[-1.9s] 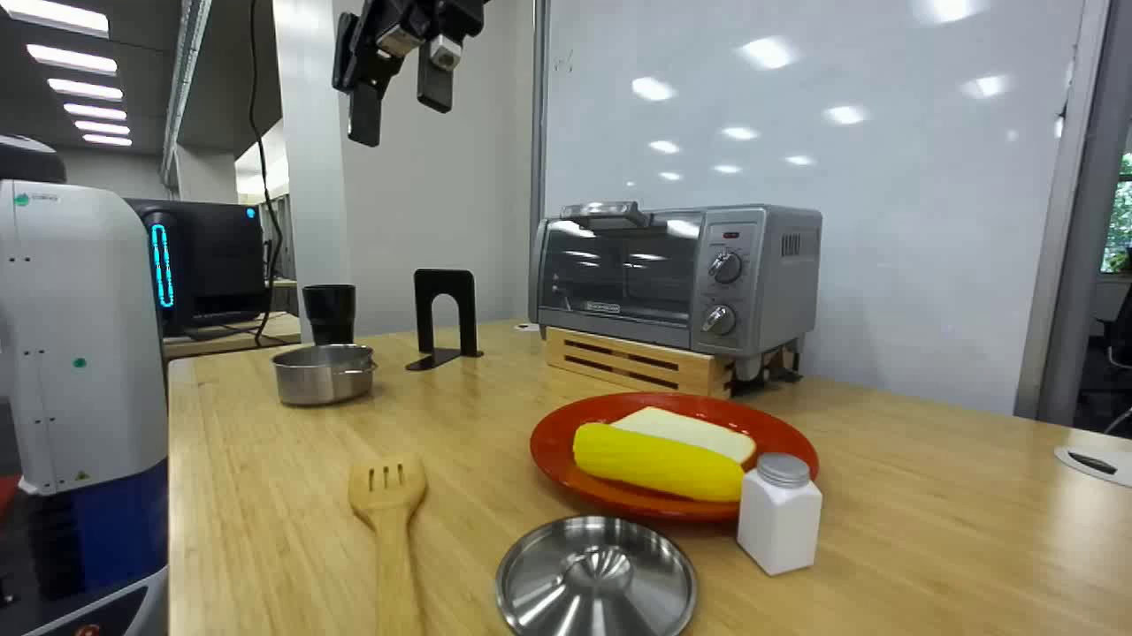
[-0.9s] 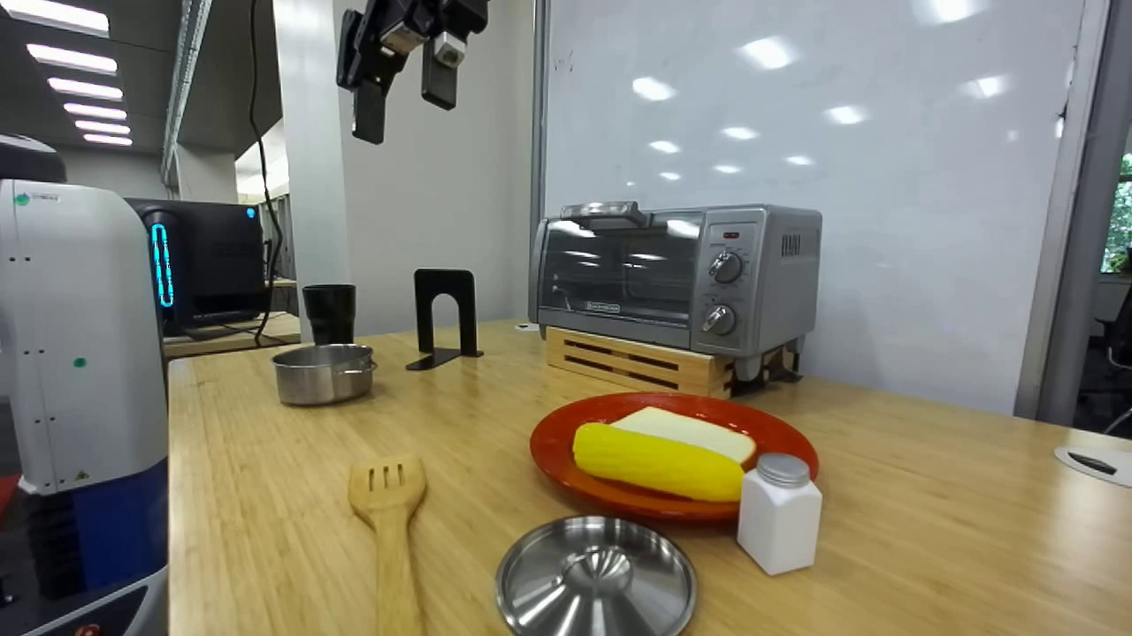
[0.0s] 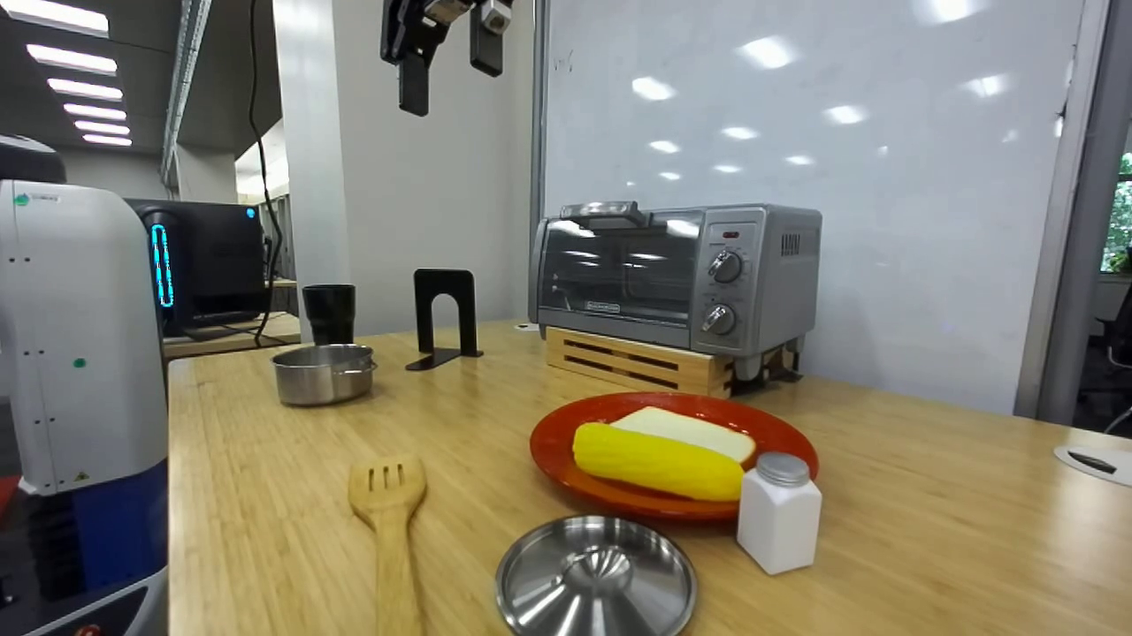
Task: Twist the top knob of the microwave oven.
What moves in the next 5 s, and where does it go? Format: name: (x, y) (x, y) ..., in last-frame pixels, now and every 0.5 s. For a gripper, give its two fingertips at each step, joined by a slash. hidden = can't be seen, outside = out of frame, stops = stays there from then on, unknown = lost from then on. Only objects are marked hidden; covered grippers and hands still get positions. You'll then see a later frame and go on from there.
gripper: (489, 74)/(419, 112) (489, 74)/(419, 112) (489, 74)/(419, 112) (606, 32)/(517, 66) (697, 61)/(608, 60) (752, 176)/(669, 162) (756, 225)/(681, 207) (763, 248)/(691, 228) (756, 263)/(687, 240) (748, 273)/(682, 247) (749, 275)/(684, 247)

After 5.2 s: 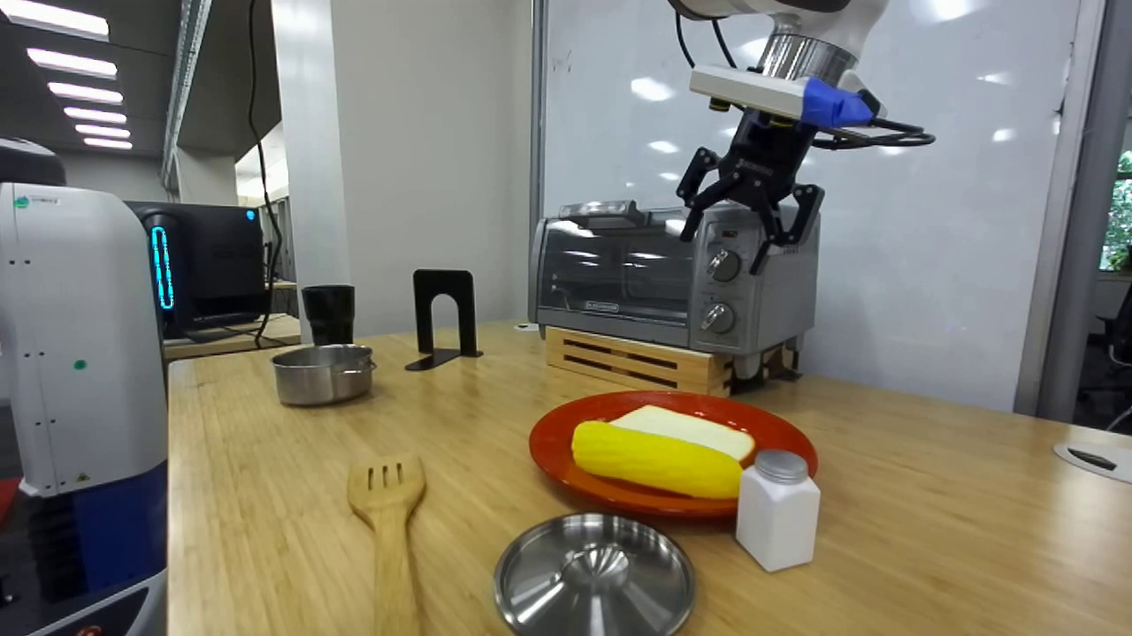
gripper: (754, 278)/(689, 248) (752, 287)/(688, 256) (741, 284)/(686, 257) (722, 281)/(700, 270) (720, 278)/(711, 275) (717, 275)/(707, 275) (722, 271)/(711, 274) (728, 252)/(698, 266) (717, 158)/(647, 200) (651, 95)/(580, 147) (605, 97)/(543, 145)

